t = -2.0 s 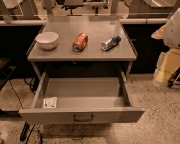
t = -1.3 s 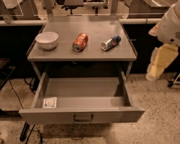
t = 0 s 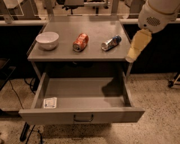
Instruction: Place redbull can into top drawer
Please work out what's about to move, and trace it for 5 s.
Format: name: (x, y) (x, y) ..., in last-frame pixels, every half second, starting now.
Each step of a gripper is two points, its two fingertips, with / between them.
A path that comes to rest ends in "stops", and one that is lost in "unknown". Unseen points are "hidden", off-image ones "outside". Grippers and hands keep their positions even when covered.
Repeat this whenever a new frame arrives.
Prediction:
robot gripper with yellow fingers: (129, 61)/(142, 23) (124, 55)/(141, 24) (119, 51)/(142, 28) (115, 48)/(142, 32) (111, 45)/(143, 37) (106, 41)/(139, 37) (101, 37)/(135, 38) (100, 35)/(134, 37) (94, 34)/(128, 36) (88, 33)/(121, 35) (86, 35)/(118, 38)

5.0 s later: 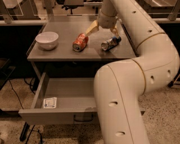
blue and silver Red Bull can: (111, 43) (111, 43) (111, 43) (111, 43) (111, 43) (112, 43) (110, 43) (107, 44) (108, 44) (108, 45) (112, 44)
robot gripper with yellow fingers: (86, 35)/(118, 38) (89, 34)/(120, 37) (91, 34)/(121, 37) (93, 34)/(122, 38) (94, 35)/(122, 39) (96, 36)/(124, 41) (97, 38)/(121, 42) (102, 40)/(116, 43) (103, 41)/(114, 42) (104, 41)/(115, 42) (107, 39)/(117, 41)

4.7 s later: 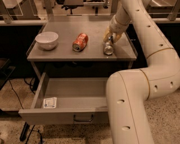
blue and silver Red Bull can: (109, 45) (113, 44) (115, 42) (117, 38) (118, 36) (124, 37) (126, 38) (127, 42) (130, 52) (129, 54) (128, 62)
robot gripper with yellow fingers: (104, 41)/(115, 42) (108, 39)/(118, 40) (110, 36)/(120, 38) (111, 32)/(121, 34) (112, 30)/(123, 32) (118, 30)/(128, 32) (120, 31)/(130, 33) (121, 35)/(132, 37) (124, 44)/(135, 47) (123, 46)/(134, 48) (121, 53)/(133, 55)

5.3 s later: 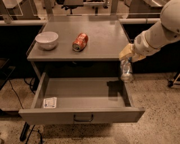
blue and silver Red Bull can: (126, 69) (123, 73) (114, 79) (114, 81) (109, 85) (102, 89) (99, 93) (97, 94) (95, 95) (95, 96) (95, 97)
robot gripper with yellow fingers: (120, 59)/(132, 62) (117, 63)/(128, 66) (108, 70)/(119, 72) (108, 72)/(119, 74) (105, 76)/(115, 79) (99, 80)/(108, 84) (95, 84)/(105, 87) (94, 85)/(103, 88) (92, 87)/(102, 90) (92, 88)/(101, 91) (92, 89)/(101, 92)

